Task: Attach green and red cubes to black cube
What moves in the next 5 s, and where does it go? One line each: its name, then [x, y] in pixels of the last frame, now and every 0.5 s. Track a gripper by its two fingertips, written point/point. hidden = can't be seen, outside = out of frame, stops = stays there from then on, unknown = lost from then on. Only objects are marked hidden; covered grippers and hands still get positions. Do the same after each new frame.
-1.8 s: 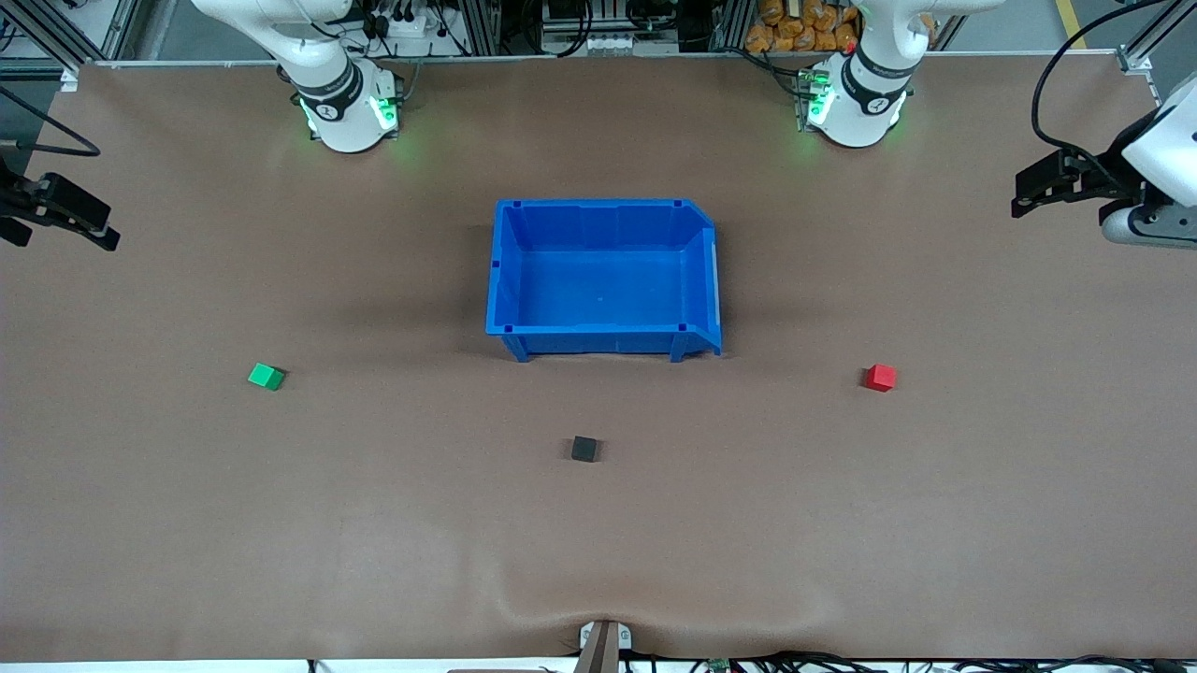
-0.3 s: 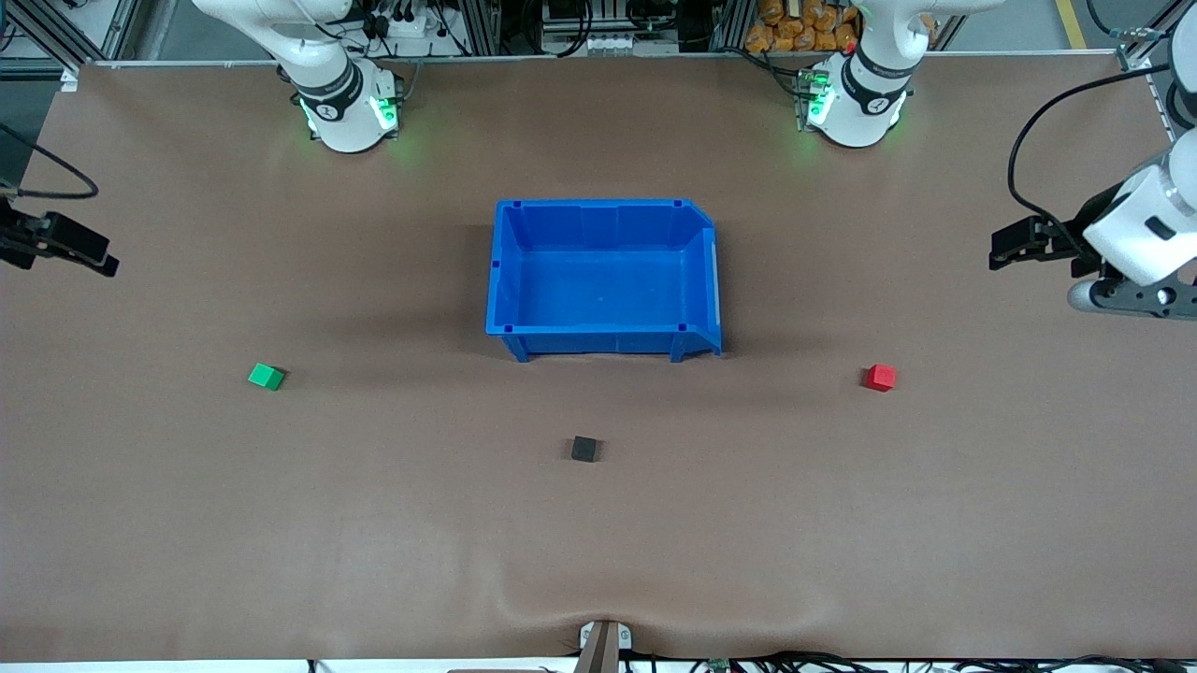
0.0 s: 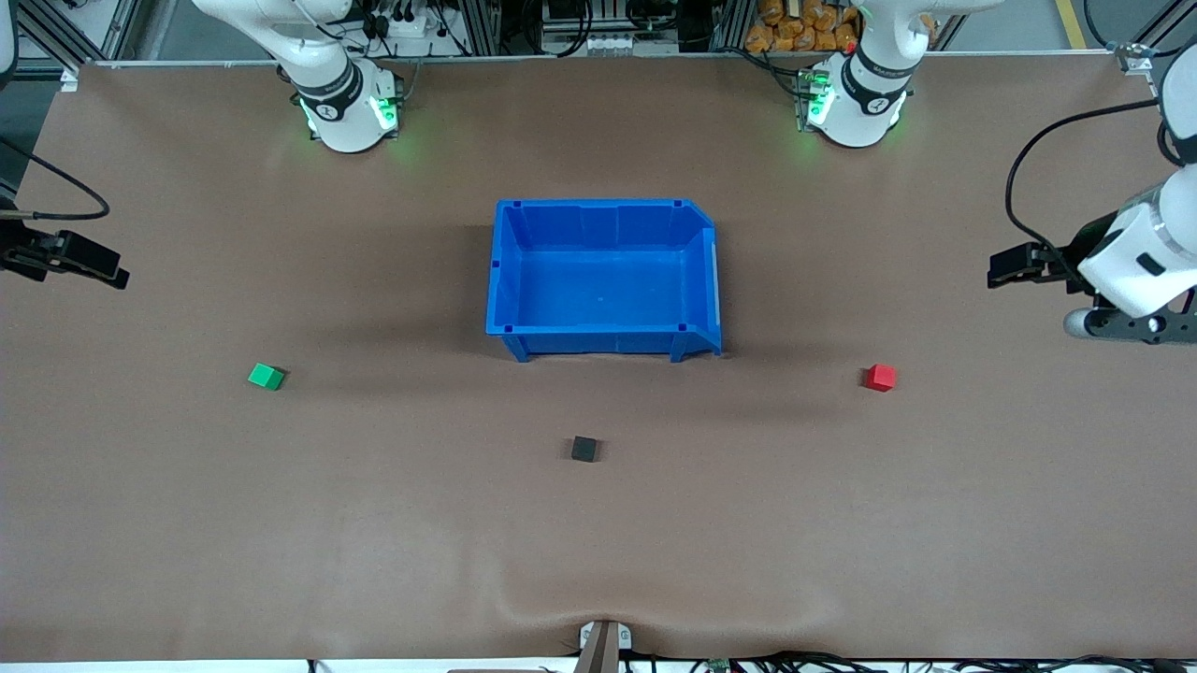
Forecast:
red cube: [881, 378] [881, 378] [881, 378] [881, 378] [881, 378] hidden [881, 378] [879, 379] [878, 381] [879, 397] [857, 425]
robot's left gripper: [997, 288]/[1071, 292] [939, 338]/[1004, 338] [887, 385]/[944, 382] [863, 421]/[914, 412] [868, 419]/[920, 416] [855, 392]/[907, 398] [870, 384]/[919, 396] [856, 380]/[902, 392] [867, 386]/[887, 390] [877, 410]/[898, 408] [865, 441]/[883, 431]
robot's right gripper: [49, 275]/[123, 281] [63, 293]/[133, 301] [86, 319]/[150, 329] [114, 333]/[174, 342] [143, 360]/[198, 369] [164, 369]/[216, 379] [193, 377]/[240, 387] [212, 387]/[258, 396] [236, 382]/[277, 394] [257, 379]/[274, 386] [251, 375]/[268, 385]

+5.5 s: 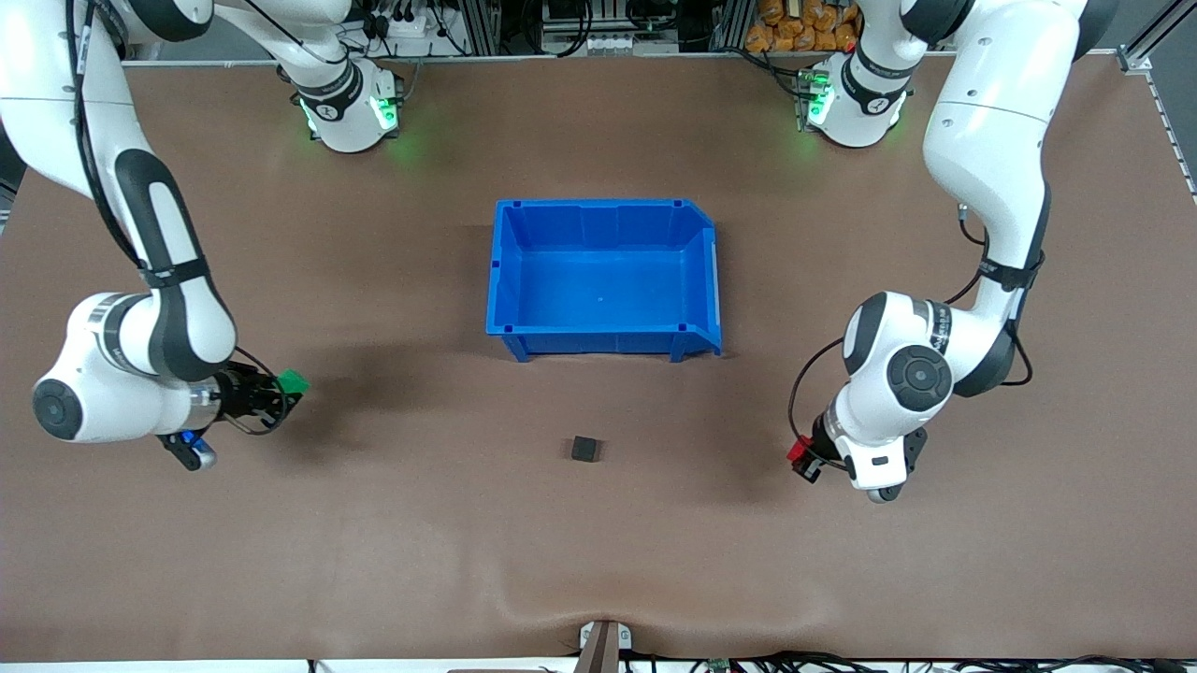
green cube: [292, 385] [331, 394] [370, 402] [415, 413] [461, 425] [490, 433] [512, 438] [534, 443] [556, 449] [563, 445] [567, 443]
red cube: [800, 452] [735, 457] [674, 455] [637, 448] [612, 444] stops
robot's left gripper: [802, 466]/[813, 448] [749, 482]/[750, 460] [675, 470]/[676, 449] [641, 460]/[642, 440] [616, 456]/[617, 437] [614, 458]/[615, 439] [615, 470]/[617, 438] [618, 479]/[622, 435] [671, 508]/[670, 457] [792, 542]/[790, 484] [871, 540]/[872, 480]
robot's right gripper: [284, 383]/[299, 397] [324, 392]/[335, 410] [368, 396]/[375, 417] [405, 405]/[408, 428] [459, 415]/[460, 438] [487, 422]/[486, 445] [514, 421]/[512, 444] [532, 431]/[529, 452] [553, 439]/[549, 460] [566, 429]/[561, 457] [557, 421]/[548, 471]

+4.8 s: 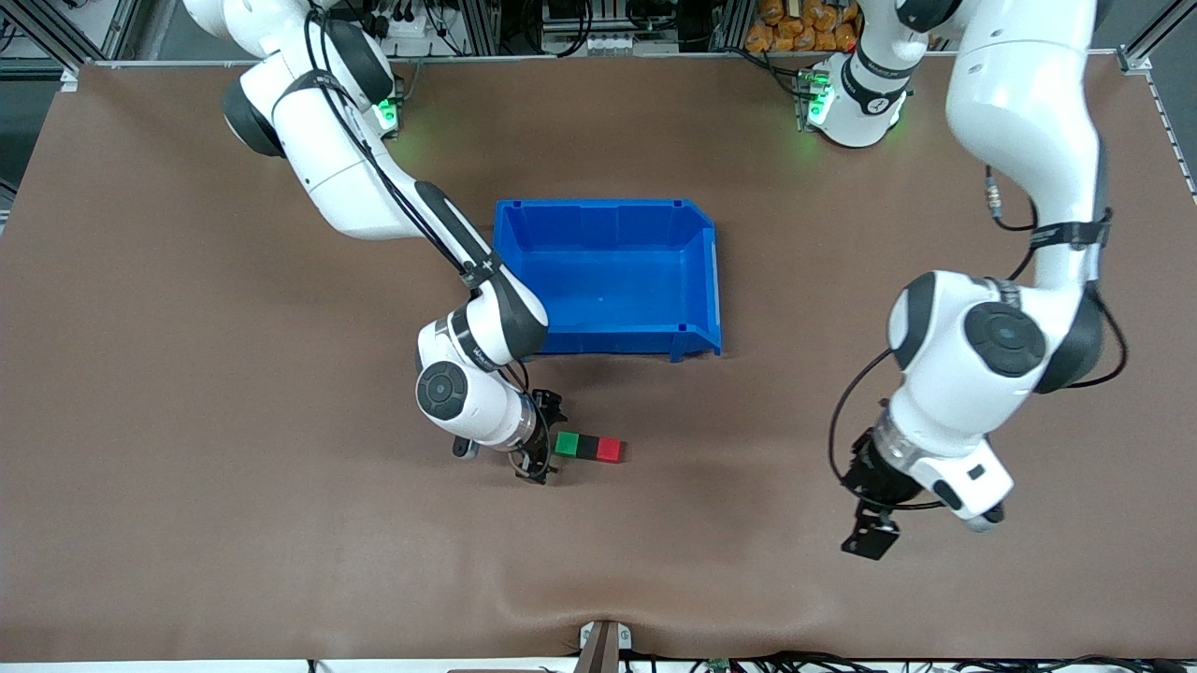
robot's left gripper: [854, 547]/[852, 486] [865, 536]/[868, 476] [903, 508]/[921, 453] [929, 434]/[957, 385] [927, 428]/[957, 379] [922, 412]/[962, 369] [941, 338]/[1000, 308] [970, 257]/[1046, 251] [1003, 228]/[1086, 237] [994, 230]/[1076, 240] [992, 233]/[1073, 241]
robot's right gripper: [563, 422]/[554, 468] [538, 424]/[530, 476] [499, 443]/[488, 499] [472, 454]/[460, 513] [414, 426]/[413, 486] [335, 395]/[346, 457] [265, 363]/[287, 424] [168, 328]/[211, 377] [73, 283]/[137, 315] [31, 238]/[103, 259] outside/[45, 207]

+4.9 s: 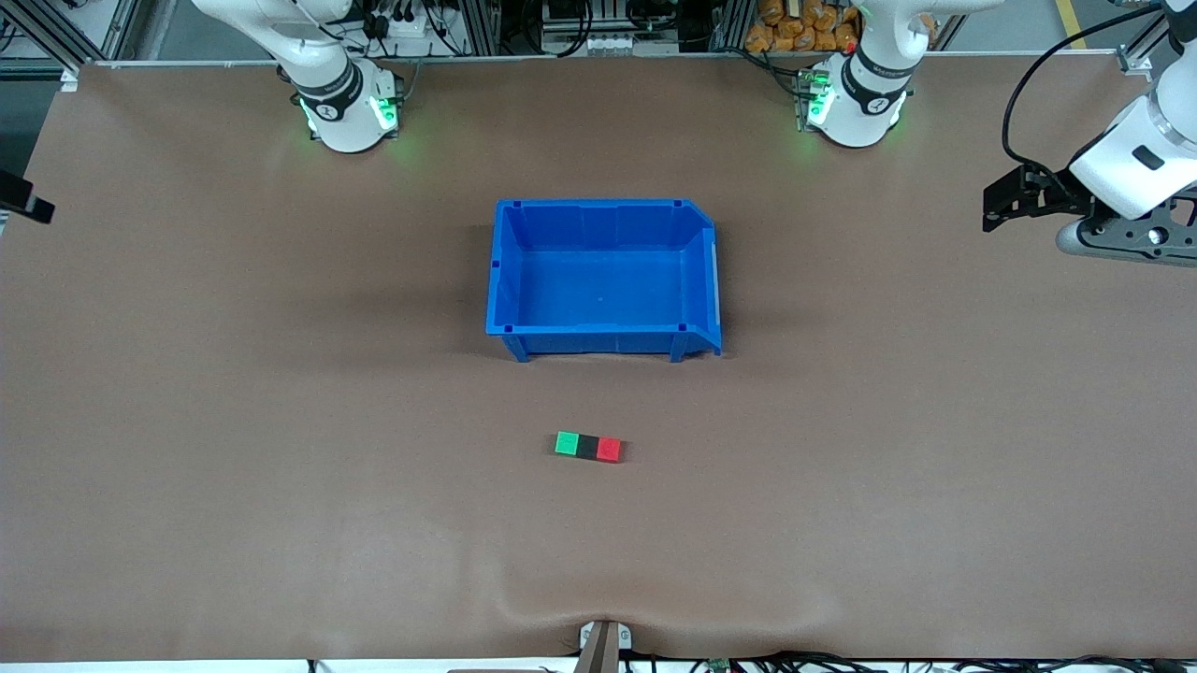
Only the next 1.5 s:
robot's right gripper: outside/[50, 215] outside/[46, 169] outside/[62, 162] outside/[71, 168]

